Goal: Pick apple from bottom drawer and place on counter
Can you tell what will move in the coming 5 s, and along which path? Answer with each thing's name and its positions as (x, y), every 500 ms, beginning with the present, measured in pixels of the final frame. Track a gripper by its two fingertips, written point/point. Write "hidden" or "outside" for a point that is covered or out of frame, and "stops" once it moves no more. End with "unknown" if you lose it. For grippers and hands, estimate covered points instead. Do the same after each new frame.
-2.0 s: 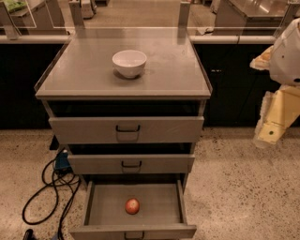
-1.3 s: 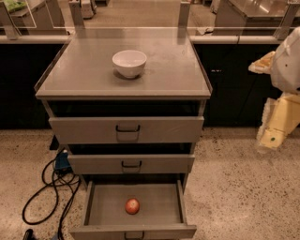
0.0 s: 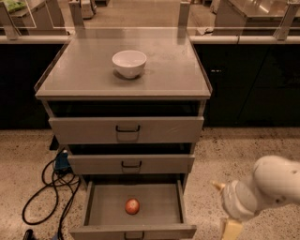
robot gripper with yellow fingers: (225, 238)/(213, 183) (210, 238)/(213, 193) (200, 234)/(209, 191) (190, 235)/(193, 197) (182, 238)/(174, 212) (181, 238)/(172, 218) (177, 238)/(168, 218) (159, 238)/(156, 209) (142, 238)/(150, 203) (139, 233)/(151, 197) (136, 227)/(151, 191)

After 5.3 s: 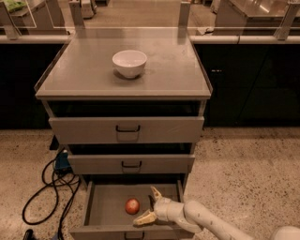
robot gripper with yellow fingers: (134, 223)/(152, 187) (126, 222)/(145, 186) (112, 218)/(134, 181) (113, 220)/(136, 184) (110, 228)/(135, 190) (111, 226)/(135, 189) (113, 220)/(136, 184) (116, 210)/(138, 178) (120, 199)/(140, 173) (118, 200)/(140, 173) (118, 204)/(139, 176)

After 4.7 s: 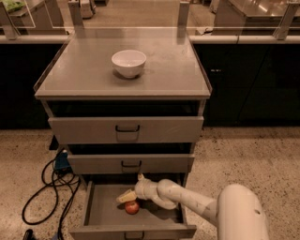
robot gripper with yellow fingers: (117, 201)/(140, 173) (118, 205)/(139, 177) (119, 208)/(140, 180) (119, 210)/(141, 182) (120, 215)/(143, 187) (119, 214)/(142, 188) (120, 214)/(142, 188) (118, 217)/(141, 192) (117, 221)/(141, 196) (119, 218)/(138, 199) (121, 214)/(134, 201)

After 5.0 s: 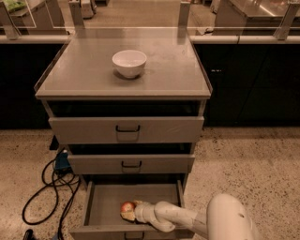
red apple: (128, 209) (131, 210) (144, 208) (155, 204) (156, 202) (157, 202) (158, 208) (169, 208) (172, 208) (185, 208) (198, 208)
robot gripper with yellow fingers: (121, 214)/(134, 201) (124, 215)/(137, 202) (136, 212)/(150, 200) (146, 207)/(162, 196) (147, 205)/(163, 194) (148, 205)/(163, 195) (150, 210)/(162, 201) (159, 211)/(172, 201) (162, 210)/(175, 200) (174, 211)/(191, 199) (185, 214)/(210, 199)

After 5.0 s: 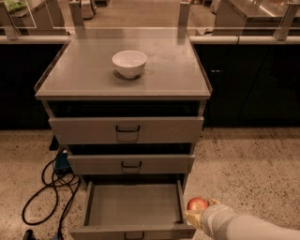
red apple: (198, 208) (195, 205) (189, 195) (171, 168) (160, 146) (162, 140) (169, 124) (174, 93) (181, 58) (185, 37) (180, 46)
robot gripper with yellow fingers: (185, 214)/(210, 199) (182, 211)/(207, 196) (176, 201)/(202, 185) (158, 175)/(180, 155) (146, 153)/(169, 133) (148, 148)/(172, 127) (155, 131)/(179, 111) (161, 99)/(185, 79) (168, 65)/(191, 45) (172, 44)/(193, 26) (169, 51)/(187, 37)

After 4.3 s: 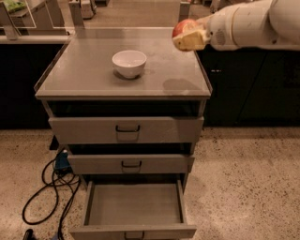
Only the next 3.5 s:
red apple: (187, 34) (182, 43) (177, 53) (174, 65) (175, 71) stops
robot gripper with yellow fingers: (173, 42)/(195, 23) (170, 49)/(189, 34) (166, 56)/(182, 45) (165, 67)/(179, 58) (166, 72)/(180, 63) (167, 73)/(180, 64) (167, 72)/(180, 63) (162, 75)/(182, 62)

